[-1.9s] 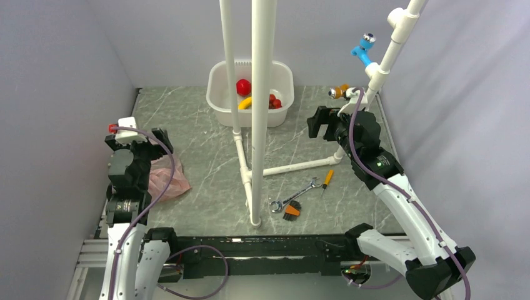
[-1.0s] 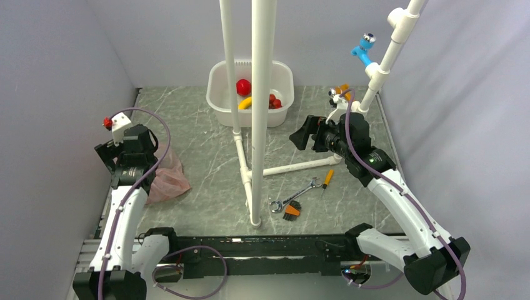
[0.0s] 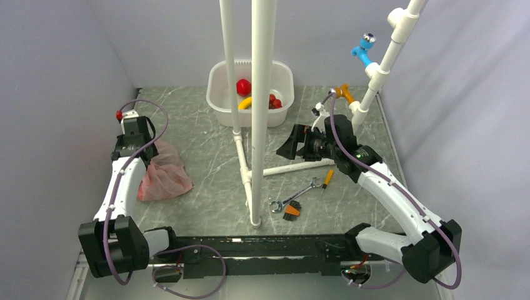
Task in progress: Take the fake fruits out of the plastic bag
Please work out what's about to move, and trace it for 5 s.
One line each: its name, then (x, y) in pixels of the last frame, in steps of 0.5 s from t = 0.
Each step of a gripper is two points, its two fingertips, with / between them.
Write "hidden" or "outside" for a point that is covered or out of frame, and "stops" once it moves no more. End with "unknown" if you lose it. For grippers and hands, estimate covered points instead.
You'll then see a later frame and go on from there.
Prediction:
pink plastic bag: (164, 172) (181, 165) (206, 167) (212, 170) (213, 172) stops
robot's left gripper: (136, 157)/(147, 152) (175, 147)/(175, 147) (205, 148)/(205, 148) (214, 150)/(221, 155) (206, 145)/(214, 150) (212, 154)/(212, 155) (219, 155)/(219, 155) (218, 153)/(218, 153) (207, 151)/(207, 151) (203, 152)/(203, 152) (200, 149)/(200, 149)
robot's right gripper: (278, 151)/(297, 152) (268, 163)/(288, 163) (245, 183)/(267, 176) (232, 181)/(252, 172) (220, 175)/(238, 167) (214, 171)/(226, 165) (211, 171)/(224, 165) (214, 166)/(215, 166) (221, 170)/(221, 170) (230, 176)/(231, 176) (231, 171)/(236, 168)

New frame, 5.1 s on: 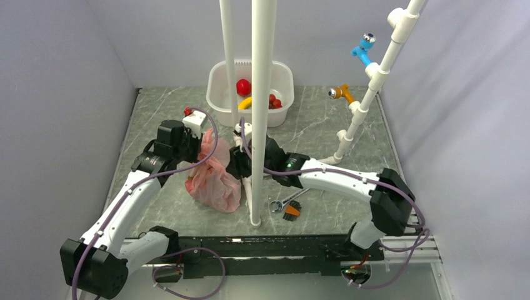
pink plastic bag: (214, 176) (213, 176) (214, 176) (202, 169) (210, 171) (211, 172) (214, 172) (219, 172) stops
robot's left gripper: (200, 148)/(200, 148) (200, 149)/(200, 149) (197, 148)/(197, 148) (187, 143)/(187, 143) (199, 144)/(199, 144) (195, 141)/(207, 147) (198, 145)/(210, 151) (190, 144)/(190, 144) (181, 143)/(181, 143) (172, 145)/(172, 145) (172, 145)/(172, 145)
robot's right gripper: (227, 169)/(234, 164) (218, 172)/(228, 166) (226, 171)/(226, 170) (250, 188)/(250, 188) (220, 165)/(232, 156) (216, 163)/(217, 162) (222, 163)/(223, 162) (237, 160)/(237, 160) (242, 162)/(243, 162) (245, 168)/(245, 168) (251, 165)/(251, 165)

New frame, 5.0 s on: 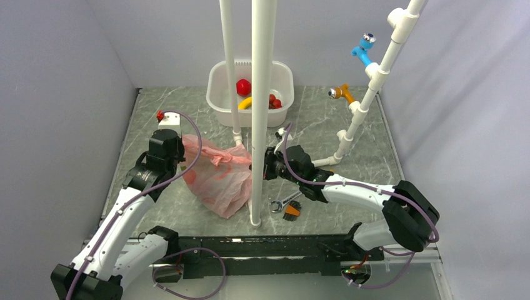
pink plastic bag: (218, 176) (218, 177) (217, 179) (217, 181) (218, 181) (217, 181) (212, 181) (212, 176) (204, 177) (194, 162) (191, 183)
robot's left gripper: (172, 145)/(172, 145) (166, 147)/(166, 147) (168, 136)/(195, 144) (193, 140)/(212, 152) (190, 138)/(212, 151) (196, 143)/(206, 149) (187, 136)/(187, 136) (171, 122)/(171, 122) (129, 141)/(129, 141) (114, 153)/(114, 153) (136, 194)/(152, 183)
robot's right gripper: (252, 166)/(252, 166) (253, 171)/(254, 171) (250, 175)/(262, 169) (238, 166)/(250, 152) (233, 168)/(241, 161) (233, 161)/(233, 160) (229, 172)/(229, 171) (241, 178)/(241, 178) (229, 155)/(229, 154) (205, 125)/(206, 124) (220, 170)/(233, 161)

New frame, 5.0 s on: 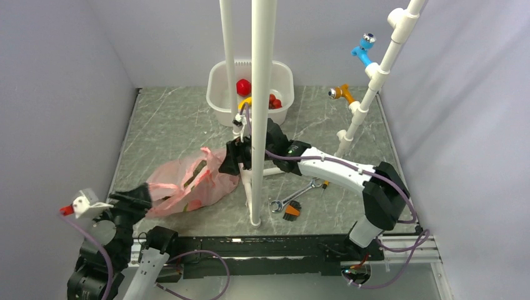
pink plastic bag: (191, 183) (191, 182) (191, 182) (191, 183) (191, 183) (191, 182) (191, 182) (185, 170) (188, 172) (199, 183) (200, 191)
robot's left gripper: (133, 193)/(145, 183) (140, 187)/(168, 185) (151, 191)/(179, 195) (159, 195)/(180, 197) (155, 193)/(176, 194) (135, 178)/(166, 176) (153, 187)/(174, 188) (122, 162)/(122, 162) (106, 159)/(106, 159) (150, 202)/(150, 202) (160, 217)/(160, 217)
robot's right gripper: (220, 169)/(232, 160) (219, 161)/(236, 150) (208, 168)/(218, 150) (188, 184)/(199, 162) (185, 162)/(189, 156) (202, 153)/(202, 153) (203, 156)/(203, 156) (203, 133)/(203, 132) (206, 99)/(206, 99) (242, 140)/(243, 139) (256, 175)/(262, 172)

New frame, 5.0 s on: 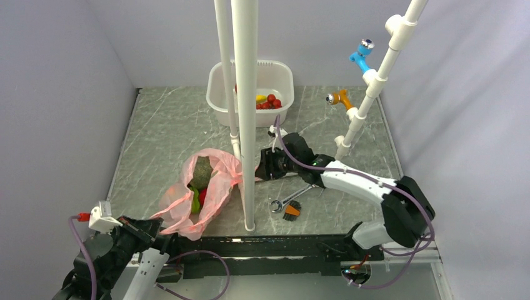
red fake apple: (205, 196) (205, 196) (205, 196) (205, 196) (206, 196) (207, 196) (207, 195) (208, 198) (208, 198) (207, 201) (213, 204)
robot's left gripper: (161, 218)/(161, 218) (164, 218)/(164, 218) (170, 220)/(170, 220) (141, 217)/(162, 215) (165, 161)/(192, 162) (176, 178)/(199, 179) (183, 179)/(183, 179) (169, 178)/(169, 178) (177, 177)/(177, 177) (173, 190)/(174, 190) (184, 165)/(202, 169)
robot's right gripper: (255, 174)/(264, 170) (252, 171)/(265, 156) (208, 168)/(214, 156) (209, 184)/(215, 177) (212, 186)/(217, 180) (216, 187)/(221, 183) (226, 182)/(231, 179) (231, 185)/(237, 180) (197, 184)/(200, 176) (223, 194)/(228, 190) (220, 190)/(226, 185)

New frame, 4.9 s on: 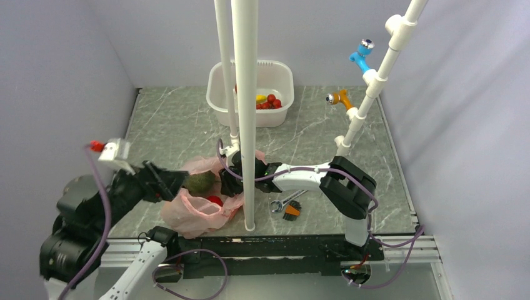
pink plastic bag: (205, 197) (205, 197) (203, 190) (200, 189) (205, 191) (204, 189) (203, 183) (200, 158) (202, 162) (203, 167) (204, 171)
dark green fake melon: (200, 182) (204, 180) (200, 173) (197, 174) (197, 176) (195, 174) (197, 169) (201, 153) stops
light green fake fruit: hidden hidden hidden (197, 206) (198, 203) (196, 201) hidden (195, 178) stops
red fake apple: (213, 204) (214, 204) (212, 202) (211, 202) (212, 204) (212, 203) (212, 200) (211, 177) hidden (210, 175) (211, 176)
robot's left gripper: (168, 168)/(189, 171) (207, 206)/(218, 207) (195, 225)/(208, 225) (182, 192)/(204, 195) (174, 167)/(200, 169) (187, 165)/(199, 167) (188, 137)/(188, 137) (192, 115)/(193, 115) (171, 153)/(195, 153) (173, 197)/(196, 194) (184, 217)/(184, 217)
robot's right gripper: (222, 192)/(228, 187) (219, 177)/(226, 173) (212, 155)/(221, 150) (218, 175)/(227, 167) (217, 199)/(221, 193) (222, 203)/(226, 196) (209, 181)/(213, 172) (207, 184)/(212, 175) (200, 203)/(205, 194) (203, 203)/(209, 195) (207, 179)/(216, 171)

